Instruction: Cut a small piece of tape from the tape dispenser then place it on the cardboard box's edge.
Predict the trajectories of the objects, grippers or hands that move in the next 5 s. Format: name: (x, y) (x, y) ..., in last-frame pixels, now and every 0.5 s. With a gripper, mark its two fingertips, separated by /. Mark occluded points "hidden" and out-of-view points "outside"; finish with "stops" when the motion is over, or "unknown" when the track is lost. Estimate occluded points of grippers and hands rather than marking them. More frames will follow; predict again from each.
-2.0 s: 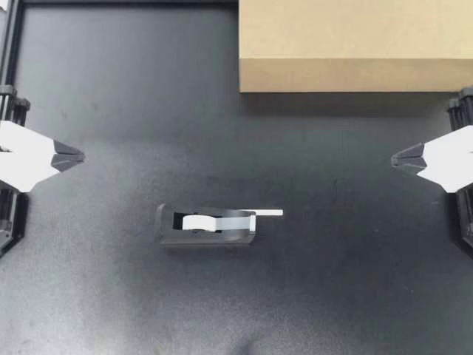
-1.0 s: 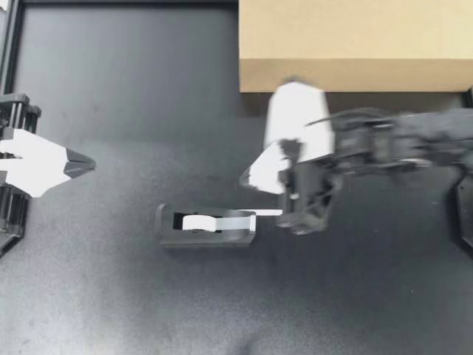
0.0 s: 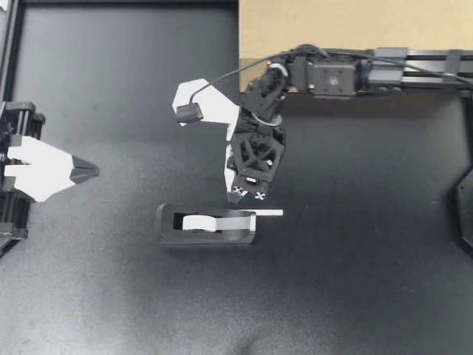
small piece of translucent tape: (235, 223) (235, 223) (235, 223) (235, 223) (236, 222) (248, 222) (262, 222) (272, 220) (267, 199) (249, 169) (235, 163)
robot's left gripper: (83, 169)/(83, 169) (88, 171)/(88, 171) (90, 172)/(90, 172) (90, 172)/(90, 172) (90, 172)/(90, 172) (90, 172)/(90, 172) (90, 172)/(90, 172) (91, 173)/(91, 173) (106, 176)/(106, 176) (156, 175)/(156, 175) (193, 158)/(193, 192)
robot's right gripper: (234, 197)/(234, 195) (237, 216)/(239, 196) (235, 222)/(239, 204) (237, 232)/(240, 216) (236, 224)/(236, 222) (249, 225)/(249, 223) (267, 220)/(267, 219) (270, 218)/(270, 216) (267, 195)/(268, 193) (254, 168)/(255, 166) (245, 166)/(245, 164)

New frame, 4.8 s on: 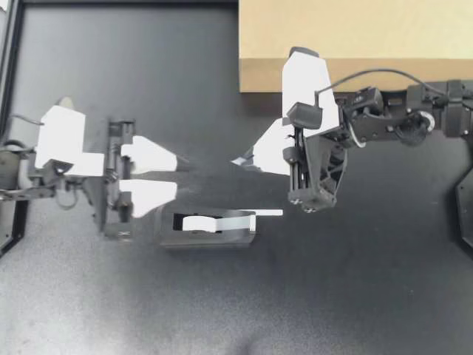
small piece of translucent tape: (240, 161) (228, 166) (220, 170) (218, 171) (216, 171) (220, 159) (226, 143) (232, 121) (237, 91) (242, 60) (243, 49)
robot's left gripper: (181, 165)/(181, 187) (198, 156)/(199, 189) (200, 156)/(200, 189) (203, 164)/(203, 182) (200, 169)/(200, 175) (200, 173)/(200, 174) (200, 174)/(200, 175) (208, 101)/(209, 102) (230, 55)/(230, 55) (228, 47)/(229, 47) (228, 51)/(228, 51)
robot's right gripper: (250, 162)/(250, 160) (241, 167)/(241, 165) (227, 171)/(227, 169) (225, 171)/(225, 169) (225, 172)/(225, 170) (225, 172)/(225, 170) (226, 188)/(227, 154) (268, 129)/(276, 97) (288, 54)/(295, 44) (275, 42)/(275, 41) (259, 52)/(260, 51)

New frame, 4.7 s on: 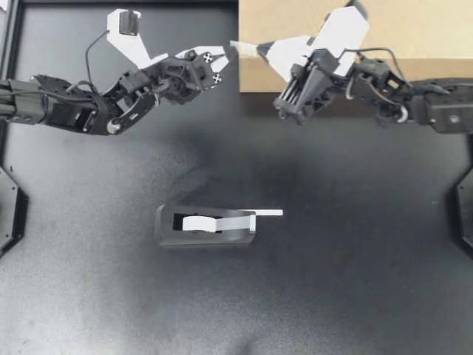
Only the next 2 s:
robot's right gripper: (267, 45)/(267, 44) (256, 53)/(257, 53) (253, 51)/(254, 50) (246, 44)/(247, 43) (244, 41)/(244, 40)

